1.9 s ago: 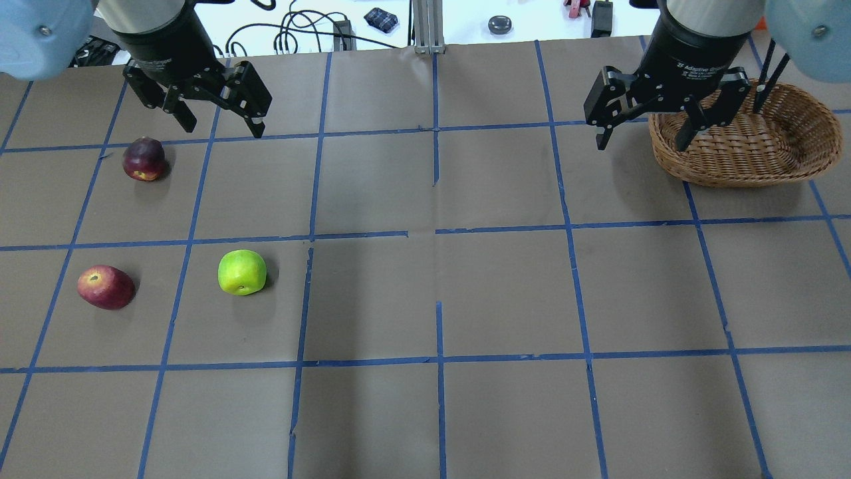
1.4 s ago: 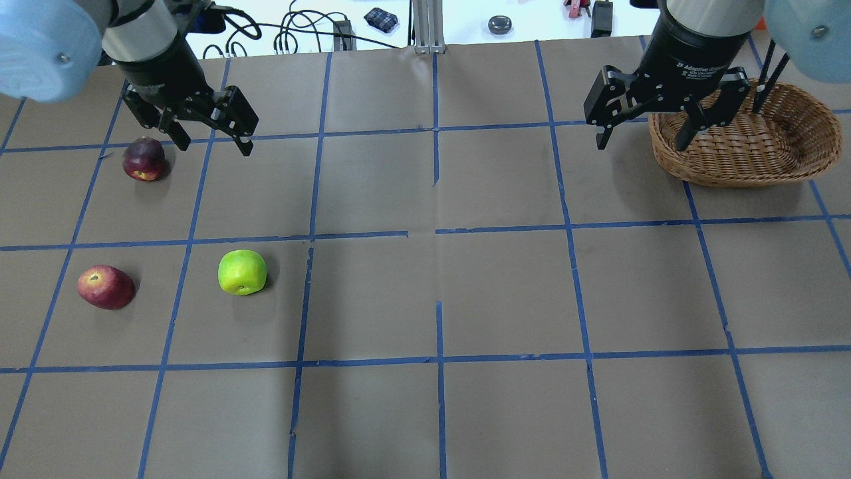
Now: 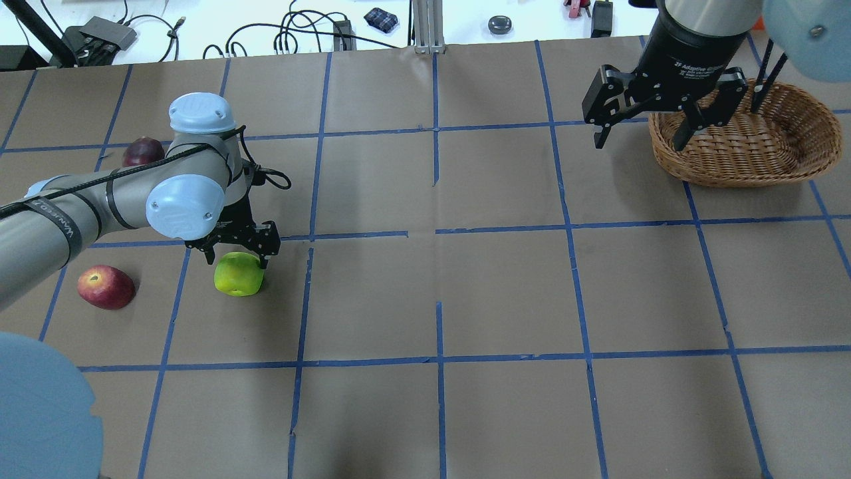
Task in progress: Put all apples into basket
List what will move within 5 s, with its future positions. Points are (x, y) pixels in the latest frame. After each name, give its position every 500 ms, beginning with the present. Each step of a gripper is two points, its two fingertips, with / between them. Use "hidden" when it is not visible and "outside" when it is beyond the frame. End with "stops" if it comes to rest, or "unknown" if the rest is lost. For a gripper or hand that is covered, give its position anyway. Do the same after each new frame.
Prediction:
green apple: (239, 273) (239, 273) (245, 266) (309, 233) (385, 207) (416, 208) (441, 213) stops
robot's left gripper: (215, 261)/(263, 265) (215, 275)/(263, 279) (233, 268)/(275, 267) (295, 219)/(336, 211) (392, 216)/(432, 209) (406, 218)/(452, 211) (353, 186)/(402, 177) (210, 189)/(265, 190) (118, 218)/(170, 226) (68, 251)/(115, 261) (78, 272)/(121, 285)
robot's right gripper: (600, 143)/(673, 145) (601, 144)/(674, 146) (602, 144)/(675, 145) (603, 142)/(676, 144) (602, 133)/(674, 136) (598, 143)/(667, 144) (586, 146)/(652, 148) (532, 143)/(591, 147) (444, 171)/(495, 174) (419, 194)/(467, 196) (418, 206)/(465, 208)

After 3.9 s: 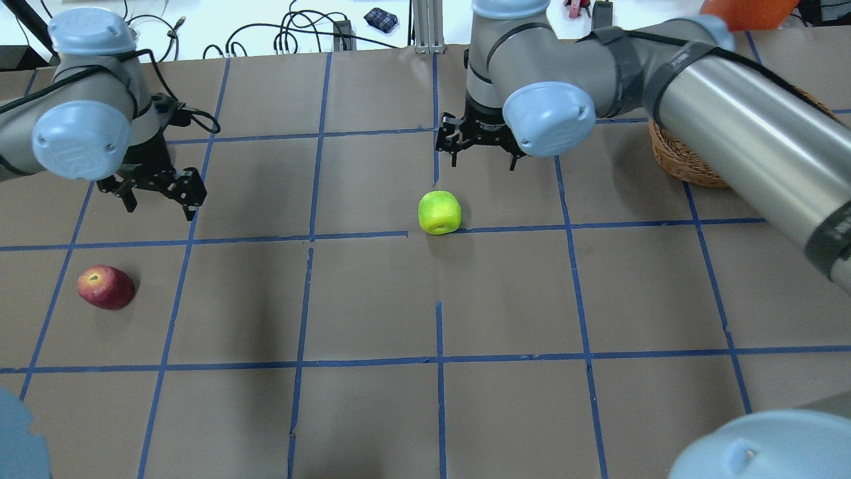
green apple: (439, 212) (439, 212) (439, 212) (439, 212) (441, 209) (516, 176) (670, 148) (798, 133) (814, 137) (804, 139) (798, 141)
red apple: (106, 286) (106, 286) (106, 286) (106, 286) (101, 276) (117, 230) (240, 206) (377, 204) (423, 223) (430, 222) (431, 222)
robot's left gripper: (140, 209)/(194, 216) (72, 244)/(121, 253) (74, 268)/(118, 280) (87, 279)/(129, 291) (90, 275)/(123, 284) (111, 218)/(147, 224) (227, 192)/(267, 190) (363, 207)/(400, 201) (403, 225)/(439, 218) (408, 224)/(453, 214) (364, 200)/(411, 190)
robot's right gripper: (461, 161)/(514, 164) (420, 189)/(468, 192) (419, 204)/(466, 206) (417, 212)/(462, 214) (420, 210)/(461, 212) (516, 166)/(561, 174) (687, 137)/(741, 139) (772, 134)/(824, 126) (789, 137)/(837, 125) (788, 137)/(835, 124) (789, 132)/(843, 117)

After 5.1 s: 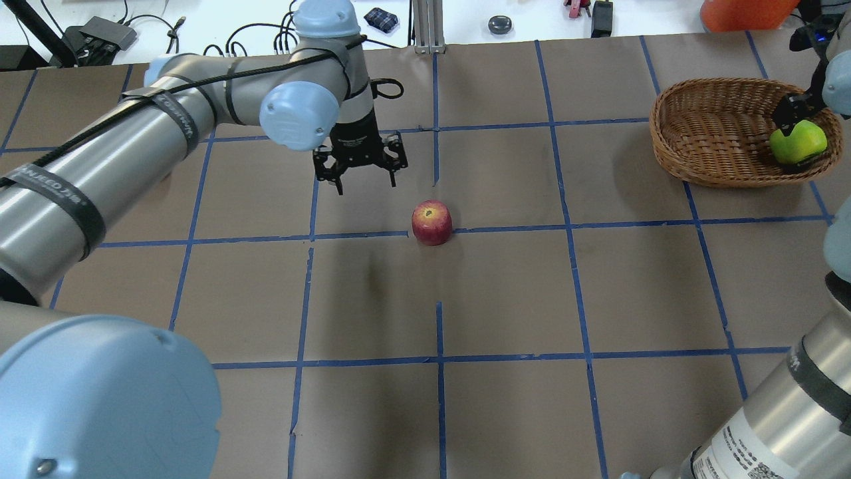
red apple: (431, 222) (431, 222) (431, 222) (431, 222) (431, 222) (431, 222) (431, 222) (441, 210) (578, 159) (697, 138) (761, 134)
dark purple apple: hidden hidden (145, 160) (145, 160) (145, 160) (141, 160) (163, 166) (228, 181) (339, 192) (402, 213) (430, 228)
robot's left gripper: (345, 192)/(392, 184) (233, 157)/(283, 157) (158, 127)/(206, 130) (121, 127)/(165, 136) (125, 148)/(166, 158) (124, 160)/(157, 169) (146, 165)/(180, 169) (208, 185)/(245, 182) (312, 195)/(351, 186) (398, 225)/(434, 214) (410, 233)/(452, 218)
robot's right gripper: (789, 129)/(844, 114) (740, 113)/(798, 102) (591, 118)/(648, 120) (458, 151)/(509, 163) (415, 188)/(462, 199) (410, 206)/(455, 215) (411, 223)/(455, 231) (421, 217)/(458, 224) (530, 164)/(574, 170) (707, 135)/(753, 131) (740, 139)/(783, 134)

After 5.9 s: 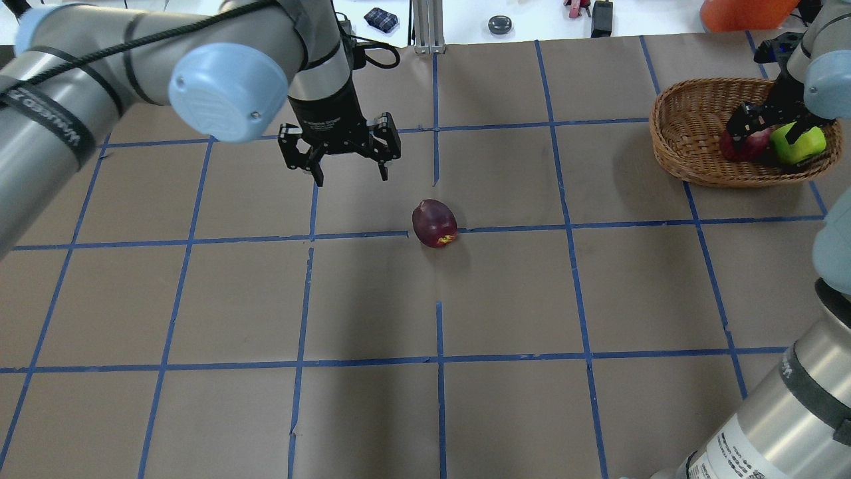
dark purple apple: (435, 224) (435, 224) (435, 224) (435, 224) (435, 224) (435, 223) (438, 206) (532, 181) (633, 156) (717, 135) (714, 140)
robot's left gripper: (325, 183)/(383, 176) (259, 169)/(320, 168) (234, 172)/(295, 171) (213, 173)/(276, 169) (218, 170)/(281, 164) stops
robot's right gripper: (739, 143)/(790, 138) (701, 133)/(753, 129) (544, 150)/(595, 146) (442, 184)/(489, 178) (412, 215)/(458, 211) (413, 230)/(456, 226) (425, 200)/(462, 199) (555, 146)/(598, 149) (679, 132)/(724, 131) (693, 133)/(737, 129) (688, 138)/(735, 133)

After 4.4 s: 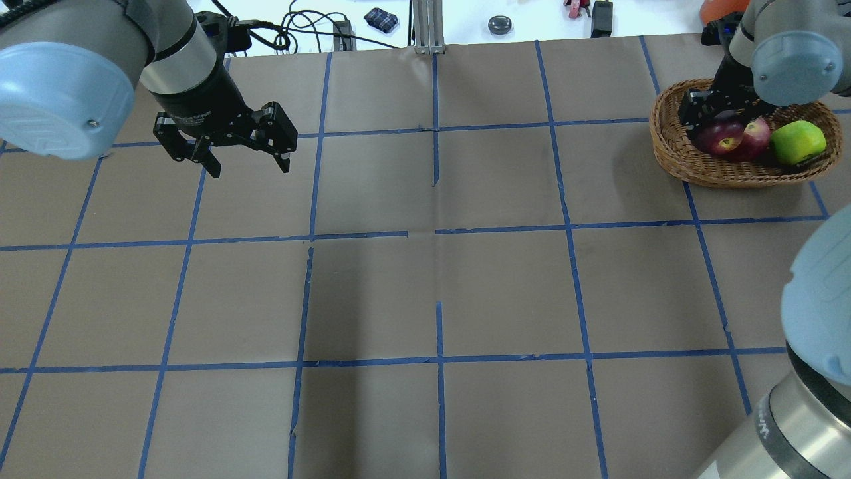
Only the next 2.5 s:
robot's left gripper: (222, 173)/(285, 167) (222, 171)/(285, 166) (222, 170)/(285, 164) (219, 167)/(282, 164) (215, 159)/(279, 158) (209, 157)/(275, 155)
robot's right gripper: (693, 133)/(737, 129) (689, 139)/(732, 134) (693, 127)/(748, 120) (643, 131)/(704, 127) (583, 161)/(649, 156) (595, 160)/(665, 156)

